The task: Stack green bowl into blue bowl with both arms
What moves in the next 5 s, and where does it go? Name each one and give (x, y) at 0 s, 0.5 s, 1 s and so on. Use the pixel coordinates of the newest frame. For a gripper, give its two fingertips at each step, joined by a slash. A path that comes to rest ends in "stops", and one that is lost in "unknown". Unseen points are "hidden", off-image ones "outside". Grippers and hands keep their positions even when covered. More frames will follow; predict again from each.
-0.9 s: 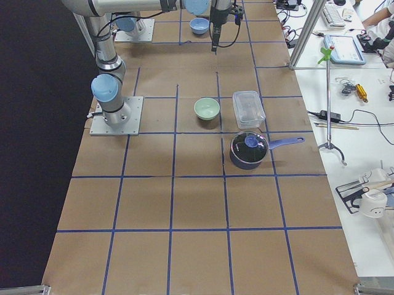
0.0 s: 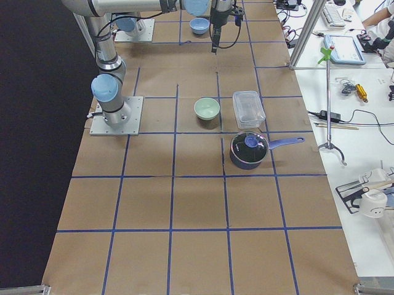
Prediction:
green bowl: (207, 109) (207, 109) (207, 109) (207, 109) (207, 109) (208, 109) (208, 109) (209, 102) (209, 93) (210, 84) (212, 73)
blue bowl: (199, 26) (199, 26) (199, 26) (199, 26) (200, 26) (203, 25) (207, 24) hidden hidden hidden hidden
robot's left gripper: outside outside (202, 8)/(202, 15) (201, 23)/(200, 30) (201, 28)/(200, 34) (201, 30)/(201, 30) (208, 30)/(208, 30) (217, 47)/(216, 48) (216, 61)/(215, 61) (214, 64)/(213, 66) (217, 48)/(213, 56)
robot's right gripper: (214, 42)/(213, 54) (208, 60)/(208, 74) (202, 78)/(203, 93) (204, 88)/(205, 103) (204, 104)/(205, 118) (200, 110)/(201, 124) (199, 112)/(200, 124) (200, 116)/(200, 120) (204, 115)/(204, 116) (210, 97)/(210, 97) (212, 84)/(212, 85)

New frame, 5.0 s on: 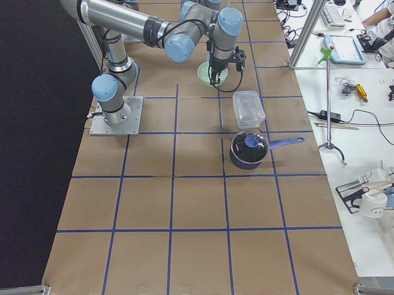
green bowl: (212, 73) (216, 62) (219, 51) (220, 40) (218, 47) (217, 53) (217, 56) stops
robot's left gripper: (217, 48)/(213, 56) (212, 17)/(209, 26) outside/(206, 6) outside stops
robot's right gripper: (212, 84)/(212, 85) (215, 74)/(215, 75) (218, 59)/(218, 59) (216, 47)/(216, 48) (214, 52)/(214, 53) (212, 61)/(212, 61) (216, 59)/(215, 61) (222, 50)/(218, 60) (221, 43)/(218, 55) (211, 42)/(209, 54) (207, 42)/(205, 54)

